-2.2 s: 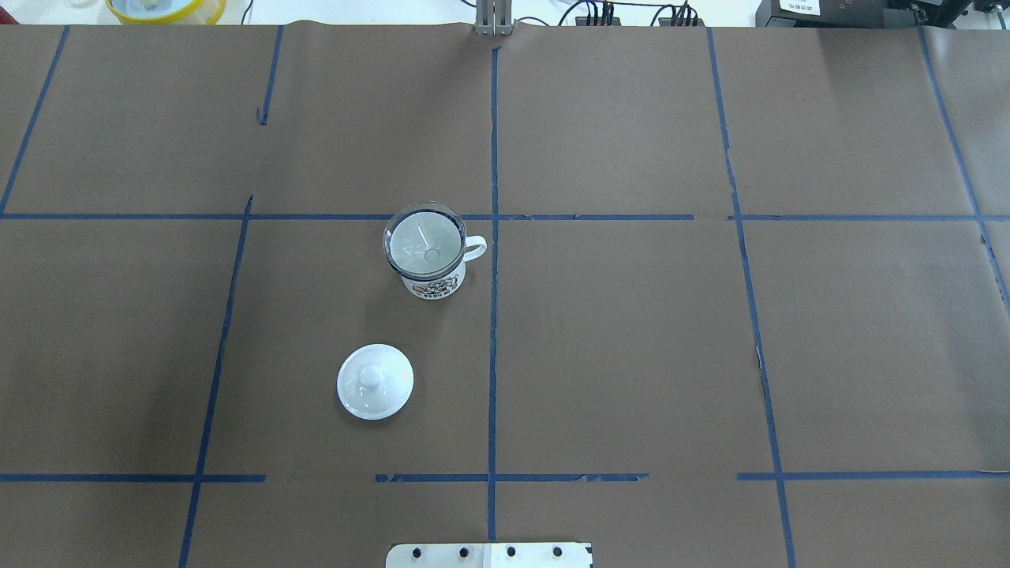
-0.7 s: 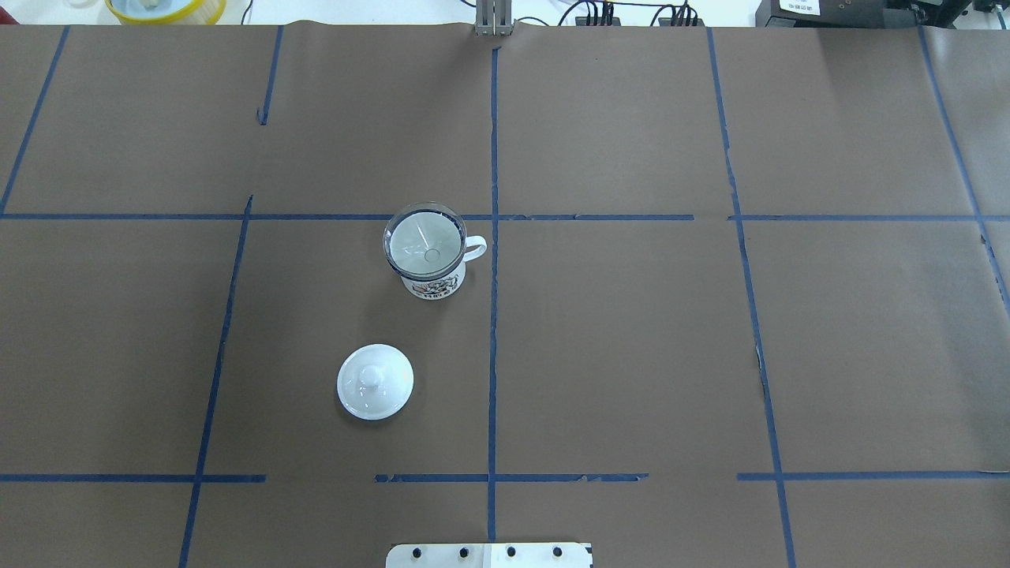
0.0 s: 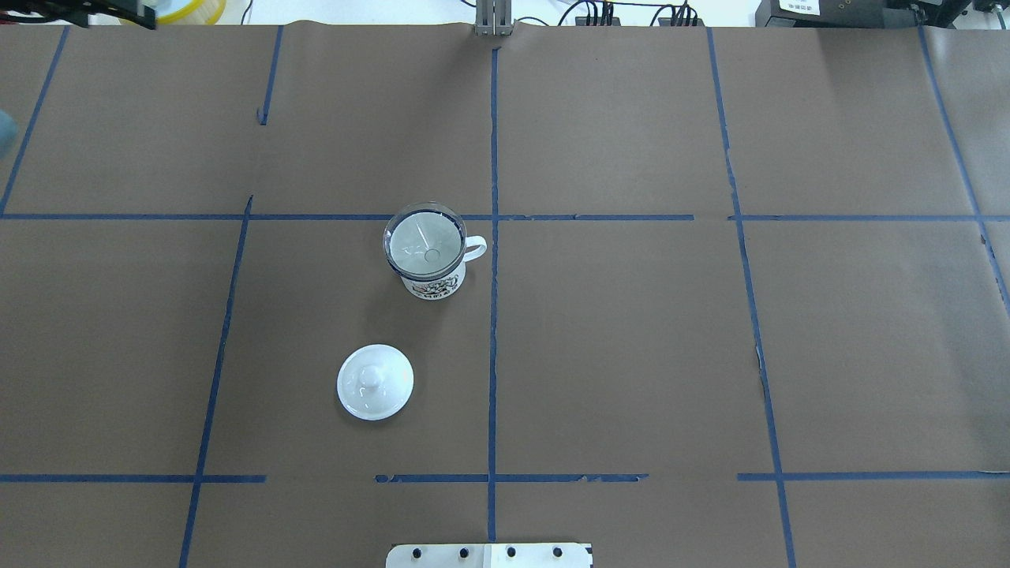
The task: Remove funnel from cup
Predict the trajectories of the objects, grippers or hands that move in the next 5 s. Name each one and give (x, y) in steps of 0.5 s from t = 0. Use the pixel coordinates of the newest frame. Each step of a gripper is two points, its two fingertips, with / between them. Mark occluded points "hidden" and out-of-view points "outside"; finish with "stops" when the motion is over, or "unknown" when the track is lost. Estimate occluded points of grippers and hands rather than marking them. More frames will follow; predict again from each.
clear glass funnel: (425, 243) (425, 243) (425, 243) (425, 243) (425, 243) (425, 243) (424, 242) (421, 241) (418, 236) (406, 192) (368, 103)
robot's left gripper: (92, 22)/(155, 23) (304, 92)/(371, 70) (406, 167)/(469, 144) (432, 212)/(485, 195) (443, 223)/(477, 212) (446, 225)/(465, 219) (452, 224)/(459, 222) (455, 221)/(457, 220) (450, 220)/(452, 219) (441, 177)/(444, 176) (401, 77)/(403, 76)

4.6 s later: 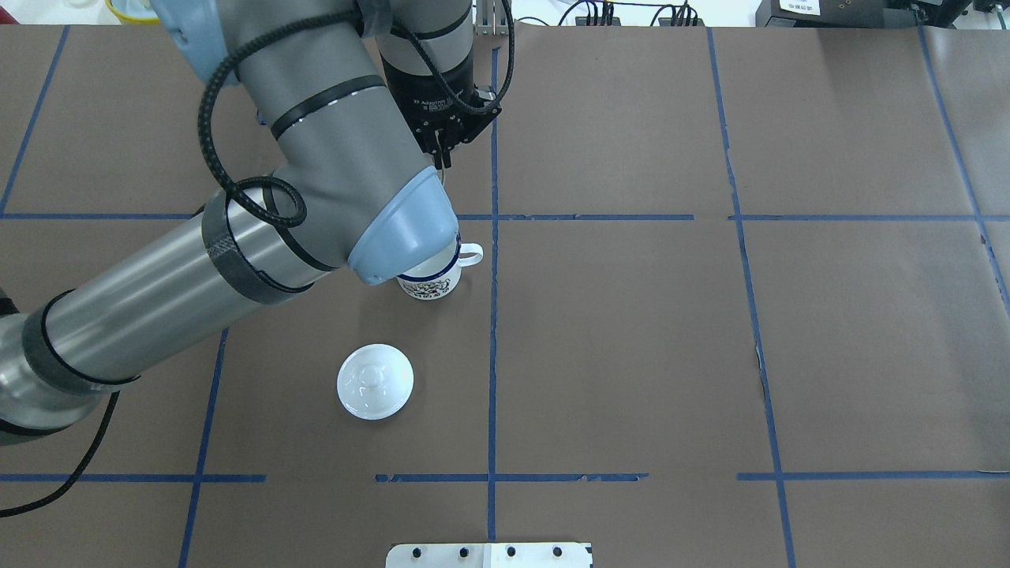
clear glass funnel: (404, 181) (360, 86) (337, 90) (321, 107) (323, 126) (326, 146) (328, 153) (325, 154) (312, 151) stops
robot's left gripper: (438, 162)/(441, 161) (393, 60)/(396, 59) (366, 34)/(368, 32) (351, 95)/(353, 94) (354, 125)/(356, 123) (352, 127)/(353, 126) (337, 134)/(370, 116) (308, 141)/(369, 126) (309, 233)/(378, 225) (353, 356)/(419, 350) (361, 383)/(420, 376)

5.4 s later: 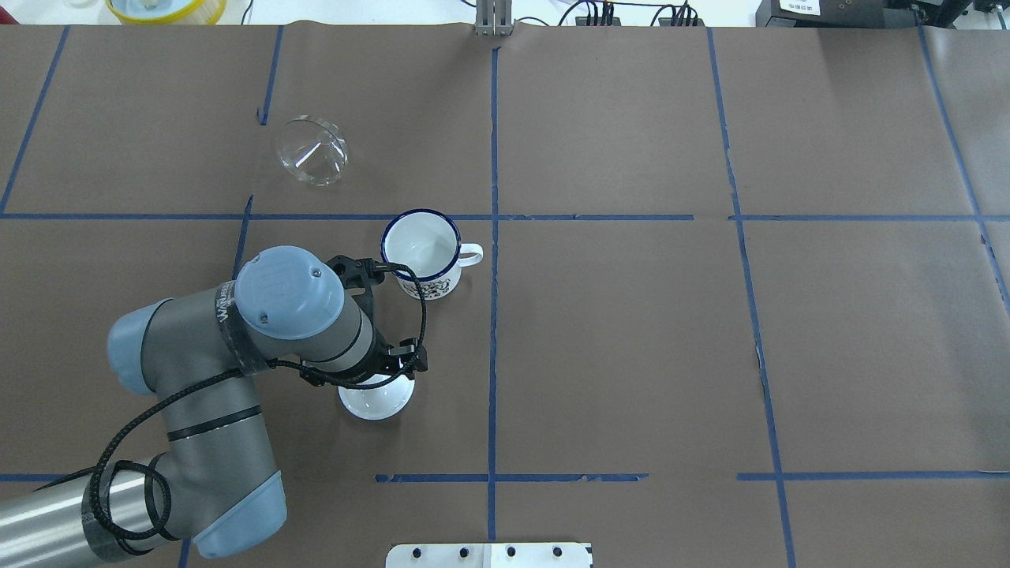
white lid with knob: (376, 382) (376, 382) (377, 381) (376, 351) (378, 299) (385, 212) (403, 207) (410, 216) (414, 226) (418, 236) (420, 242)
robot's left gripper: (353, 383)/(411, 375) (348, 385)/(401, 378) (363, 383)/(390, 380) (357, 371)/(382, 368) (363, 301)/(390, 295) (369, 214)/(396, 209) (389, 201)/(415, 198) (399, 208)/(424, 204) (399, 214)/(424, 211) (403, 228)/(428, 224) (402, 239)/(426, 235)

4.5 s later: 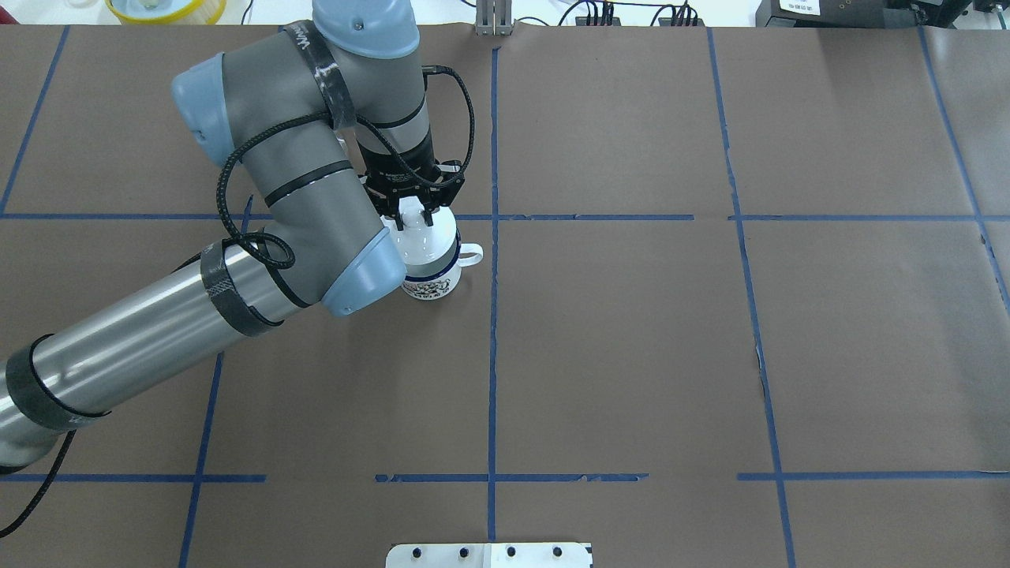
robot's left gripper: (402, 226)/(427, 222) (402, 239)/(427, 235) (403, 242)/(427, 238) (405, 248)/(431, 244) (391, 246)/(456, 237) (357, 220)/(427, 212) (144, 94)/(220, 109) outside outside outside outside

